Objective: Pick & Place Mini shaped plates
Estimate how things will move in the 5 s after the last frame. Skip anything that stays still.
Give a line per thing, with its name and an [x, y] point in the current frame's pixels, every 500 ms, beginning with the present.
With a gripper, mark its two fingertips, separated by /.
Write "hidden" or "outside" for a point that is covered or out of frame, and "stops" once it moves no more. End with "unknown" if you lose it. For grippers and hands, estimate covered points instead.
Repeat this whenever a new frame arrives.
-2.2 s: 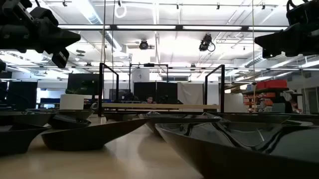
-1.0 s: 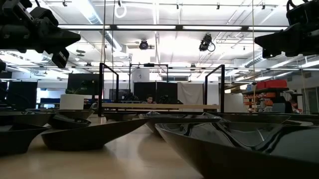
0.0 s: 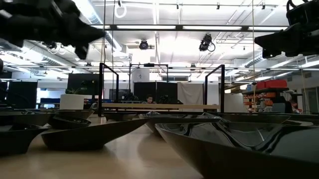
square black mini plate: [120, 116] [120, 116] [120, 116] [120, 116] [120, 116] [120, 115] [122, 108] [122, 105] [122, 104] [125, 95] [127, 91]
robot's left gripper: [107, 38]/[107, 38] [106, 87]/[102, 86] [116, 109]/[111, 111] [116, 111]/[113, 113] [114, 113]/[113, 113] [113, 113]/[113, 113] [119, 102]/[119, 102] [119, 94]/[119, 94] [121, 92]/[121, 92] [123, 84]/[123, 84] [133, 74]/[133, 74]

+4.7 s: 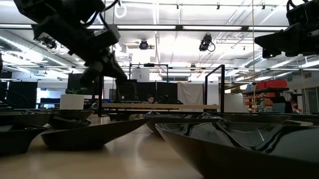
square black mini plate: [127, 90] [127, 92] [128, 94] [128, 95] [129, 98] [130, 100] stops
robot's left gripper: [128, 77]/[128, 77] [138, 71]/[138, 71] [148, 79]/[148, 79] [141, 93]/[141, 93] [138, 95]/[138, 95] [137, 97]/[137, 98] [134, 97]/[134, 98] [135, 94]/[135, 98] [157, 79]/[158, 83] [185, 88]/[185, 88] [181, 111]/[181, 111]

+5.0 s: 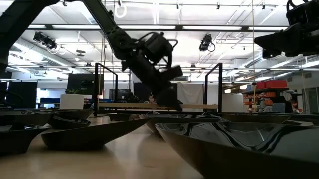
robot's left gripper: [181, 111]/[181, 111] [180, 110]/[180, 110] [180, 110]/[180, 110] [191, 79]/[191, 79] [134, 64]/[134, 64] [87, 37]/[86, 36] [72, 50]/[72, 50] [74, 52]/[74, 52] [78, 52]/[78, 52] [81, 53]/[81, 53] [84, 55]/[84, 55]
robot's right gripper: [257, 40]/[255, 41] [257, 40]/[255, 41] [257, 40]/[255, 41] [257, 40]/[255, 41] [257, 40]/[255, 41] [251, 38]/[250, 39] [251, 20]/[251, 21] outside outside/[206, 0] [238, 90]/[238, 95] [235, 115]/[234, 118]

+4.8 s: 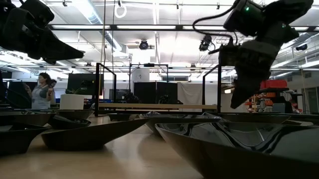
glossy black mini dish: [251, 119] [245, 117] [225, 97] [160, 31] [152, 69] [155, 84] [157, 97] [159, 100] stops
robot's right gripper: [233, 104]/[233, 109] [236, 117]/[235, 118] [218, 91]/[218, 91] [167, 27]/[167, 27] [163, 72]/[163, 72] [164, 88]/[164, 88] [166, 92]/[166, 92] [167, 94]/[168, 94] [168, 94]/[171, 95] [155, 72]/[158, 72] [147, 46]/[147, 46]

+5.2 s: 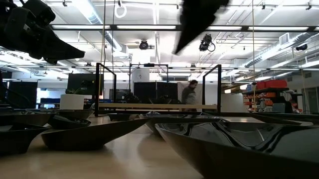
teardrop black mini plate: [275, 120] [275, 120] [275, 120] [274, 120] [267, 119] [224, 69] [181, 40] [179, 72] [182, 88] [180, 82] [180, 83]
robot's left gripper: [84, 54]/[84, 54] [84, 54]/[84, 54] [84, 54]/[84, 54] [86, 55]/[86, 55] [88, 56]/[88, 56] [88, 56]/[88, 56] [88, 55]/[88, 55] [88, 55]/[88, 55] [88, 55]/[88, 55] [88, 55]/[88, 55] [92, 56]/[92, 56]
robot's right gripper: [180, 56]/[180, 56] [253, 70]/[252, 70] [291, 87]/[290, 88] [270, 117]/[273, 119] [267, 121]/[267, 122] [223, 75]/[223, 75] [179, 33]/[179, 33] [182, 76]/[182, 76] [185, 86]/[185, 86] [183, 80]/[183, 79] [182, 84]/[182, 84]

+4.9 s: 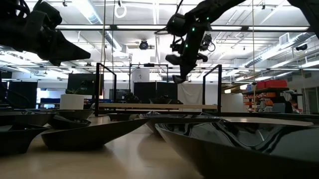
teardrop black mini plate: [178, 79] [184, 96] [184, 99] [184, 101] [185, 102] stops
robot's right gripper: [182, 79]/[182, 79] [186, 94]/[186, 94] [187, 95]/[187, 94] [187, 101]/[187, 101] [189, 101]/[190, 100] [185, 98]/[191, 96] [173, 92]/[175, 92] [154, 75]/[154, 75] [231, 67]/[231, 67] outside outside

